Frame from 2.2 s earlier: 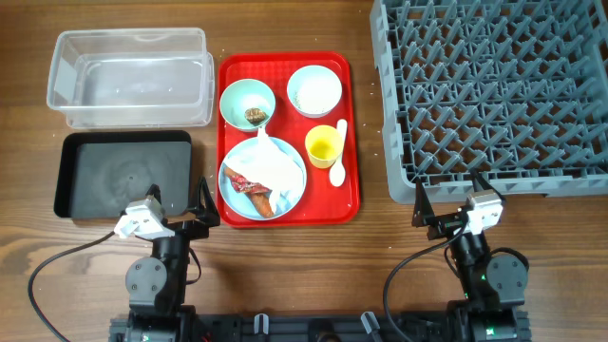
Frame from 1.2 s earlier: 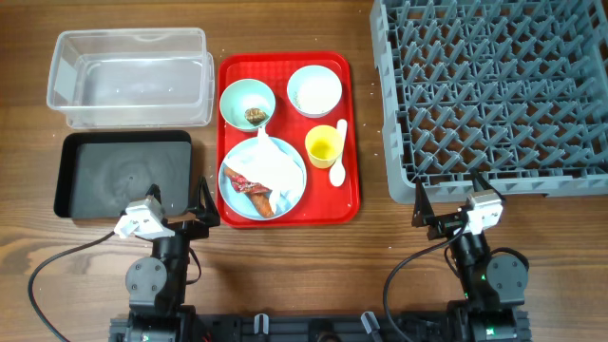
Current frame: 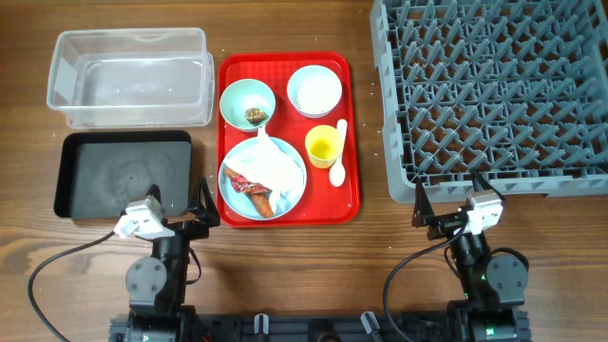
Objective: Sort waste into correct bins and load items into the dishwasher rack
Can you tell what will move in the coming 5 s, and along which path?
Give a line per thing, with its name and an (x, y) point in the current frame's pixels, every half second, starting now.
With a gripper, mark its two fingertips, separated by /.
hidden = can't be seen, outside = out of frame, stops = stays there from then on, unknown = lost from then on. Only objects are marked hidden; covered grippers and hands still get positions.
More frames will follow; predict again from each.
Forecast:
robot's left gripper: (157, 185)/(199, 176) (157, 185)/(199, 176) (157, 185)/(199, 176) (157, 185)/(199, 176) (157, 185)/(199, 176) (157, 185)/(199, 176) (157, 185)/(199, 176) (157, 185)/(199, 176) (165, 181)/(208, 177) (145, 156)/(196, 149) (230, 124)/(278, 120)
robot's right gripper: (418, 180)/(469, 171) (418, 180)/(469, 171) (418, 180)/(469, 171) (418, 180)/(469, 171) (418, 180)/(469, 171) (418, 180)/(469, 171) (418, 180)/(469, 171) (418, 180)/(469, 171) (418, 180)/(467, 171) (439, 161)/(495, 147) (428, 115)/(480, 114)

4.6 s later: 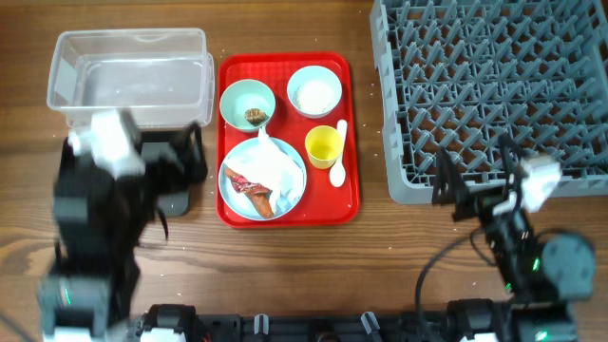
white crumpled napkin: (268, 169) (268, 169) (268, 170) (269, 172) (261, 133) (181, 65) (116, 44) (130, 64) (139, 76) stops
red candy wrapper: (255, 184) (255, 184) (255, 184) (256, 182) (259, 175) (261, 170) (261, 170) (261, 170) (261, 170) (262, 172) (264, 176)
robot's left gripper: (143, 135)/(196, 124) (246, 136)/(292, 133) (234, 164)/(278, 161) (266, 170)/(269, 170) (265, 134)/(265, 134) (152, 46)/(153, 46) (125, 68)/(159, 40) (125, 43)/(144, 26) (227, 134)/(265, 123) (242, 172)/(276, 158) (238, 168)/(274, 152)
robot's right gripper: (440, 147)/(497, 135) (421, 119)/(471, 119) (413, 128)/(461, 129) (413, 134)/(460, 136) (412, 135)/(460, 137) (411, 136)/(458, 138) (406, 140)/(450, 147) stops

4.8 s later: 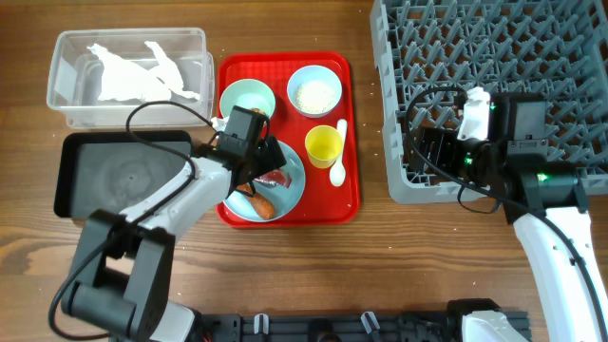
red candy wrapper: (263, 174) (265, 178) (268, 183) (232, 142) (171, 80) (163, 84) stops
orange carrot: (251, 196) (251, 196) (251, 196) (251, 197) (251, 197) (251, 197) (251, 197) (251, 197) (230, 182) (189, 170) (142, 180)
robot's left gripper: (238, 170)/(276, 154) (246, 164)/(262, 157) (255, 157)/(255, 157) (247, 109)/(247, 109) (123, 46)/(124, 46) (130, 85)/(158, 50) (219, 194)/(242, 169) (234, 202)/(255, 180) (246, 187)/(247, 185) (174, 161)/(176, 159) (123, 185)/(127, 176)

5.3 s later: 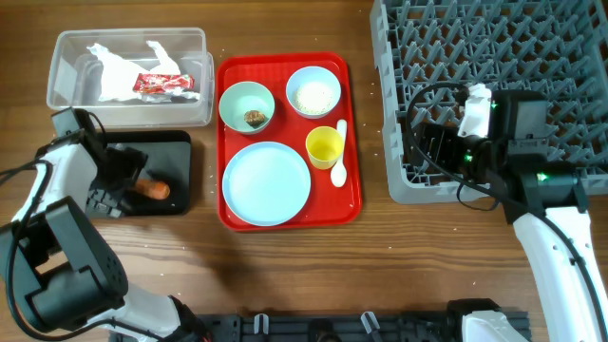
mint green bowl: (247, 107) (247, 107) (247, 107) (245, 112) (242, 121) (160, 155) (147, 163) (131, 164) (115, 165) (110, 163) (167, 140)
brown food scrap: (255, 118) (255, 118) hidden hidden hidden (149, 161) (140, 171) (118, 182) (97, 192) (78, 200) (76, 201)
robot's left gripper: (125, 205)/(144, 168) (176, 119)/(218, 100) (269, 112)/(308, 122) (276, 113)/(295, 120) (266, 120)/(267, 120) (184, 134)/(184, 134) (155, 143)/(155, 143) (120, 133)/(120, 133) (91, 142)/(91, 142) (90, 143)/(90, 143) (199, 96)/(199, 96)

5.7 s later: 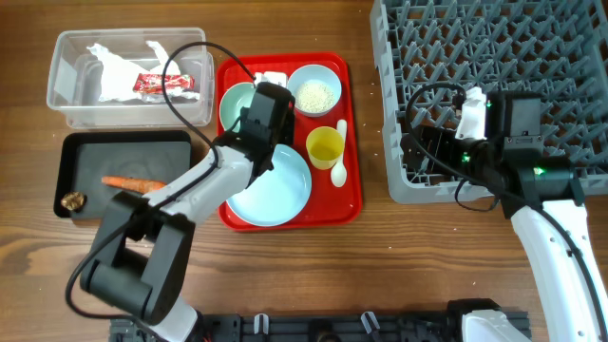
light blue bowl: (314, 91) (314, 91) (314, 91) (315, 91) (315, 90) (315, 88) (313, 82) (264, 87) (180, 132) (162, 161) (152, 169)
white rice: (314, 96) (314, 96) (314, 96) (314, 96) hidden hidden hidden hidden (179, 134) (157, 163) (147, 179)
robot's left gripper: (275, 110)/(276, 110) (251, 114)/(285, 118) (255, 78)/(298, 85) (296, 56)/(333, 64) (335, 87)/(360, 101) (337, 93)/(344, 97) (335, 89)/(335, 89) (308, 78)/(308, 78) (188, 103)/(189, 103) (177, 136)/(177, 135) (150, 148)/(150, 148)

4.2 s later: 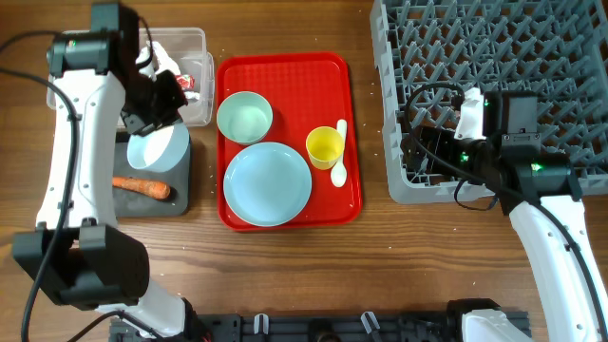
light blue bowl: (158, 145) (164, 172) (144, 167) (124, 162) (110, 160) (117, 138) (202, 61) (257, 79) (312, 98) (322, 102) (322, 102)
white rice: (157, 145) (157, 175) (141, 182) (124, 190) stops
robot's left gripper: (181, 120)/(181, 119) (172, 146)/(172, 145) (139, 146)/(139, 146) (111, 145)/(111, 145) (83, 144)/(83, 144) (92, 137)/(92, 137) (254, 38)/(254, 38) (313, 86)/(313, 86) (318, 92)/(328, 97) (223, 58)/(270, 56) (196, 74)/(249, 68)
robot's right gripper: (403, 144)/(446, 154) (403, 144)/(446, 154) (403, 144)/(446, 154) (403, 144)/(447, 154) (403, 144)/(447, 154) (403, 144)/(447, 154) (403, 144)/(447, 154) (403, 146)/(447, 156) (403, 141)/(447, 151) (386, 66)/(430, 72) (328, 93)/(363, 95)

